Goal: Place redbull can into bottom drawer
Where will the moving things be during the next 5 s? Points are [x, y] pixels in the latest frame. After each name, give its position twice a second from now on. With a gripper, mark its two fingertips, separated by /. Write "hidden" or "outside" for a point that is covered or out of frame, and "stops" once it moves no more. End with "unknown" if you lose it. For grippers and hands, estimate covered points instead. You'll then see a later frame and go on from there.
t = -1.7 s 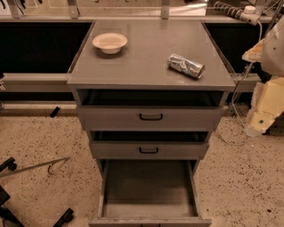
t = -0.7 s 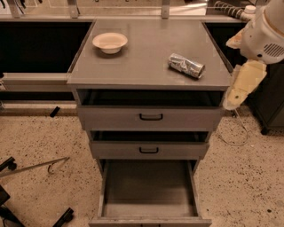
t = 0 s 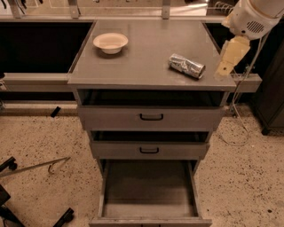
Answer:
silver redbull can: [186, 66] [186, 66] [186, 66] [186, 66] [186, 66] [186, 66] [186, 66] [186, 66] [186, 66] [188, 65] [193, 60]
robot gripper with yellow fingers: [219, 78]/[218, 66] [212, 76]/[211, 64] [201, 75]/[201, 63] [190, 76]/[190, 64] [185, 79]/[186, 66] [183, 78]/[184, 65] [181, 79]/[182, 65] [179, 80]/[179, 65] [178, 78]/[179, 66] [180, 73]/[181, 64] [185, 69]/[186, 60]

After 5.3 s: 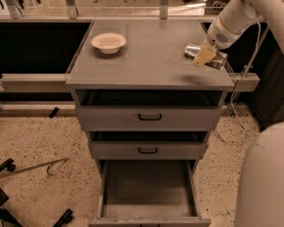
silver redbull can: [205, 56] [210, 73] [203, 93] [199, 107] [194, 121] [174, 142] [168, 150] [164, 157] [156, 168] [152, 176] [151, 178]
robot gripper with yellow fingers: [196, 66]/[197, 56] [200, 83]/[201, 72] [193, 102]/[193, 91] [189, 115]/[189, 104] [184, 129]/[185, 117] [166, 150]/[168, 136] [160, 157]/[162, 143] [156, 163]/[158, 149] [149, 174]/[151, 161] [145, 181]/[148, 169] [145, 183]/[148, 172]

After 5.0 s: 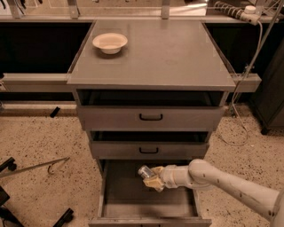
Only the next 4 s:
silver redbull can: [151, 178] [150, 185] [149, 189] [147, 191] [146, 195] [146, 195] [146, 195] [145, 195] [144, 195]
robot gripper with yellow fingers: [145, 183]/[148, 172] [144, 188]/[148, 178] [142, 192]/[148, 182] [141, 195]/[146, 185] [140, 198]/[146, 188] [140, 198]/[146, 188] [140, 198]/[146, 188] [139, 203]/[150, 184] [138, 208]/[153, 180]

